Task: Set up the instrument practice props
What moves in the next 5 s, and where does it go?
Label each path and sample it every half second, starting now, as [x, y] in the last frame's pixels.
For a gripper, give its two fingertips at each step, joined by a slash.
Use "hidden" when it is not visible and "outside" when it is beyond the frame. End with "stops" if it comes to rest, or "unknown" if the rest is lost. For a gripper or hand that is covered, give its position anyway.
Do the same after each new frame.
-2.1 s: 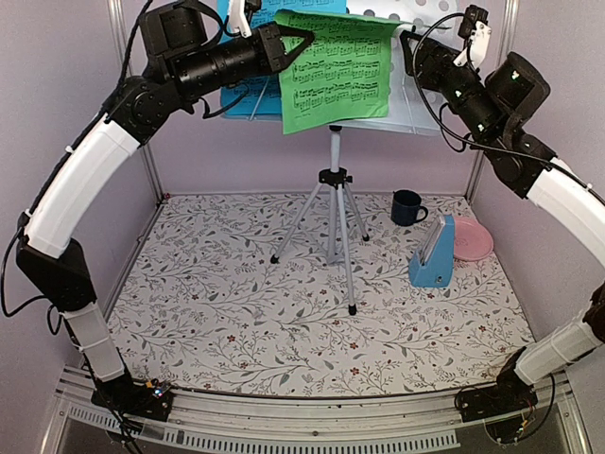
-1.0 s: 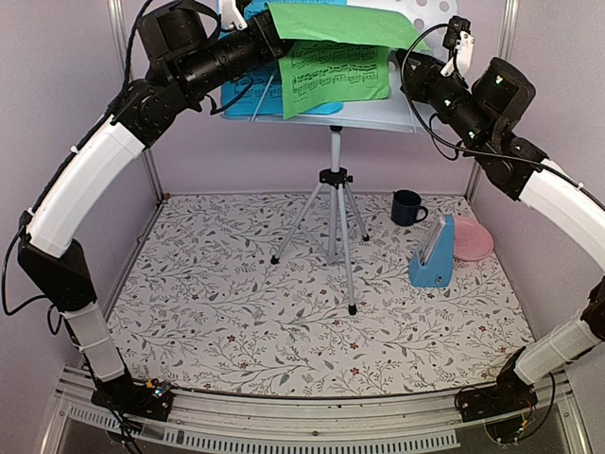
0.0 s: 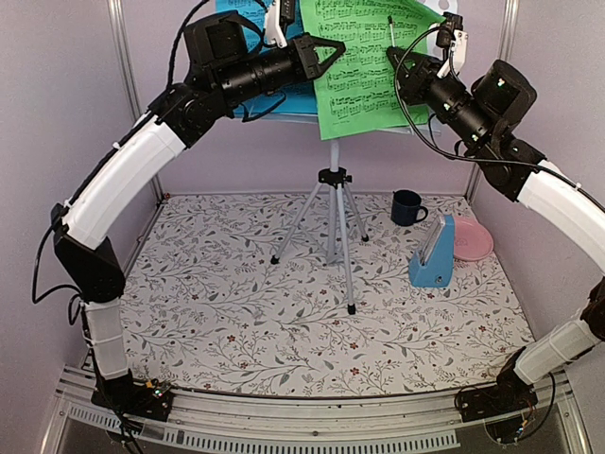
green sheet music: [369, 57] [375, 58] [381, 58] [384, 58] [385, 55] [387, 53] [393, 53] [390, 54] [393, 55] [401, 54] [400, 53]
robot's left gripper: [342, 49]/[342, 49] [356, 61]/[356, 61] [346, 63]/[355, 61] [337, 64]/[344, 63] [344, 75]/[344, 75] [346, 64]/[346, 64] [356, 70]/[356, 70] [351, 74]/[356, 74] [351, 86]/[355, 86] [354, 70]/[354, 70] [350, 71]/[350, 71]
robot's right gripper: [389, 50]/[389, 50] [385, 49]/[390, 50] [402, 48]/[415, 49] [449, 61]/[464, 64] [451, 85]/[464, 87] [441, 93]/[456, 95] [444, 97]/[456, 99] [450, 102]/[450, 102] [451, 107]/[451, 107] [449, 115]/[449, 115] [441, 116]/[441, 116]

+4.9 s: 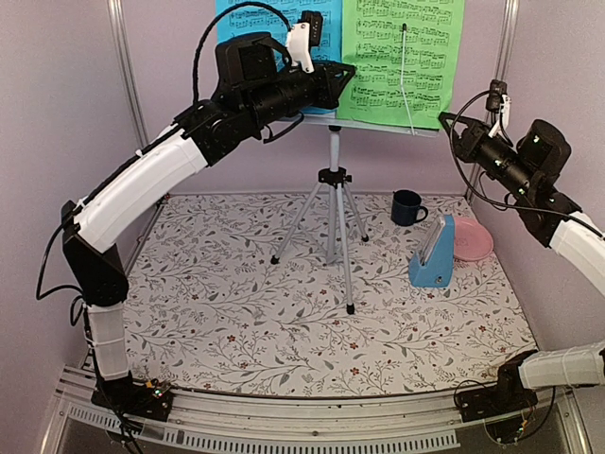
blue metronome: [433, 255] [433, 255] [433, 255] [433, 255] [433, 255] [433, 255] [433, 255] [429, 257] [414, 268] [390, 307] [368, 337]
clear plastic metronome cover: [428, 242] [428, 242] [428, 242] [428, 242] [428, 242] [428, 242] [428, 242] [426, 245] [418, 256] [396, 296] [377, 328]
robot's left gripper: [350, 71]/[350, 71] [338, 70]/[352, 71] [284, 82]/[314, 85] [253, 156]/[280, 162] [251, 200]/[278, 206] [247, 196]/[273, 201] [244, 198]/[274, 204] [240, 200]/[272, 208] [255, 218]/[282, 230] [280, 289]/[290, 315] [303, 326]/[304, 362]
robot's right gripper: [442, 116]/[442, 116] [437, 116]/[448, 118] [453, 118]/[476, 124] [449, 187]/[478, 198] [440, 215]/[472, 228] [427, 224]/[459, 233] [427, 225]/[451, 229] [430, 225]/[449, 226] [421, 234]/[436, 230] [402, 283]/[406, 269] [373, 319]/[370, 296]

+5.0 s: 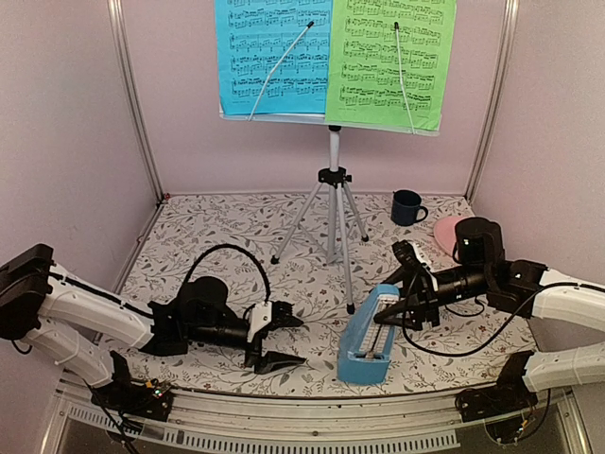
blue metronome: [369, 337] [358, 336] [351, 339] [350, 347] [347, 350] [345, 344] [330, 331] [311, 310] [302, 303] stops
clear plastic metronome cover: [377, 328] [368, 332] [361, 339] [359, 350] [356, 354] [354, 349] [331, 327] [305, 301] [293, 293] [289, 293] [287, 292]
robot's left gripper: [302, 325]/[303, 362] [307, 336]/[308, 380] [307, 333]/[311, 381] [319, 330]/[319, 373] [321, 326]/[320, 365] [319, 330]/[319, 349] [285, 301]/[294, 339] [249, 277]/[272, 304] [241, 281]/[267, 305] [265, 284]/[291, 307] [288, 278]/[315, 296]
robot's right gripper: [375, 318]/[371, 296] [362, 331]/[356, 302] [358, 341]/[350, 309] [357, 351]/[346, 319] [355, 358]/[343, 326] [353, 353]/[343, 321] [315, 316]/[320, 288] [292, 285]/[308, 268] [280, 274]/[306, 260] [300, 254]/[337, 238] [353, 291]/[383, 281]

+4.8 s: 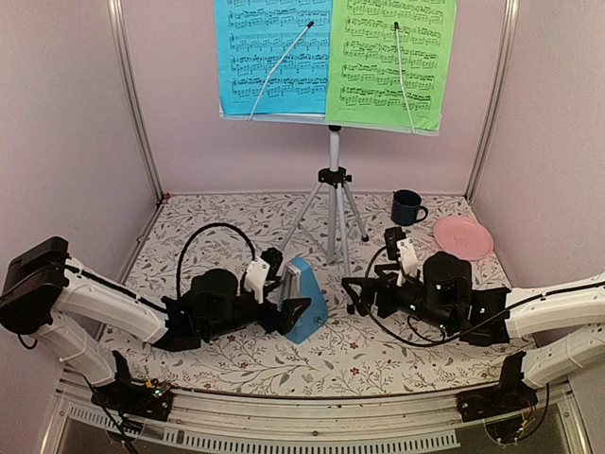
blue metronome: [302, 303] [302, 303] [301, 303] [300, 296] [300, 290] [300, 291] [301, 293] [301, 294] [303, 294] [306, 293] [312, 296]
robot's left gripper: [282, 280]/[310, 301] [294, 278]/[317, 293] [292, 277]/[315, 290] [289, 265]/[312, 277] [289, 265]/[312, 276] [287, 266]/[311, 278] [286, 267]/[310, 279] [288, 268]/[311, 281] [289, 269]/[312, 283] [291, 264]/[312, 280] [303, 280]/[321, 301]
robot's right gripper: [343, 281]/[375, 269] [353, 301]/[382, 290] [345, 311]/[371, 298] [333, 318]/[350, 309] [315, 312]/[327, 304] [321, 309]/[329, 305] [324, 308]/[324, 308] [324, 310]/[325, 309] [326, 310]/[326, 310] [333, 298]/[333, 298] [348, 281]/[348, 281]

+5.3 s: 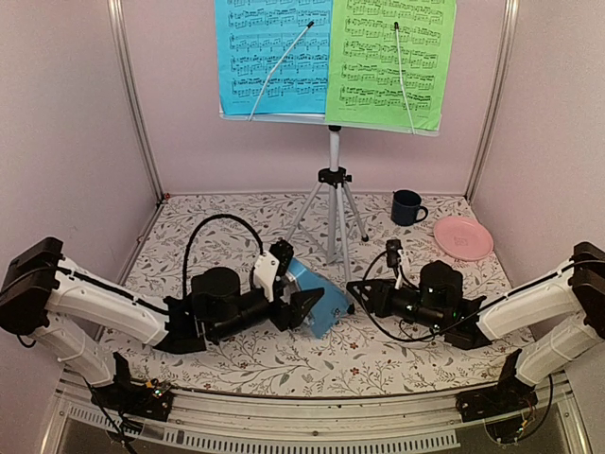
blue metronome: [315, 298] [319, 278] [323, 258] [325, 258] [327, 259] [321, 259] [320, 262] [325, 302] [332, 317] stops
clear plastic metronome cover: [297, 298] [303, 279] [310, 260] [312, 261] [315, 262] [308, 263] [306, 266] [313, 297] [321, 309] stops
robot's left gripper: [300, 271]/[321, 289] [306, 228]/[334, 248] [316, 231]/[344, 257] [318, 234]/[345, 260] [320, 234]/[346, 260] [307, 235]/[335, 261] [306, 234]/[334, 259] [319, 274]/[337, 295] [334, 289]/[349, 309] [322, 272]/[340, 300] [326, 278]/[336, 297]
robot's right gripper: [348, 286]/[358, 285] [337, 294]/[352, 284] [331, 284]/[348, 273] [334, 281]/[345, 272] [339, 275]/[339, 275] [343, 269]/[343, 269] [344, 273]/[344, 273] [351, 293]/[366, 282] [351, 276]/[372, 268] [337, 271]/[362, 265] [334, 277]/[358, 274]

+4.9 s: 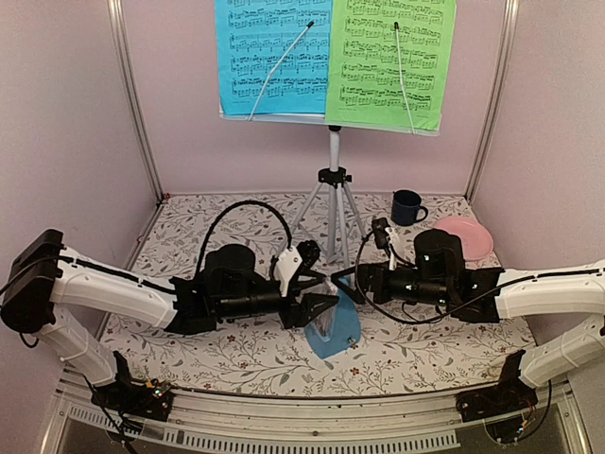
clear plastic metronome cover: [322, 310] [321, 310] [320, 310] [311, 312] [260, 291] [250, 290] [246, 291] stops
robot's left gripper: [325, 278]/[337, 299] [324, 281]/[332, 295] [320, 281]/[328, 296] [311, 283]/[319, 299] [258, 254]/[270, 261] [247, 275]/[259, 279] [247, 277]/[259, 281] [272, 282]/[276, 286] [308, 292]/[309, 293] [319, 289]/[319, 289] [325, 295]/[325, 295]
robot's right gripper: [334, 277]/[358, 273] [335, 277]/[358, 275] [333, 279]/[355, 276] [337, 277]/[358, 274] [335, 276]/[356, 270] [332, 275]/[354, 268] [329, 277]/[351, 268] [338, 276]/[356, 265] [343, 291]/[354, 285] stops

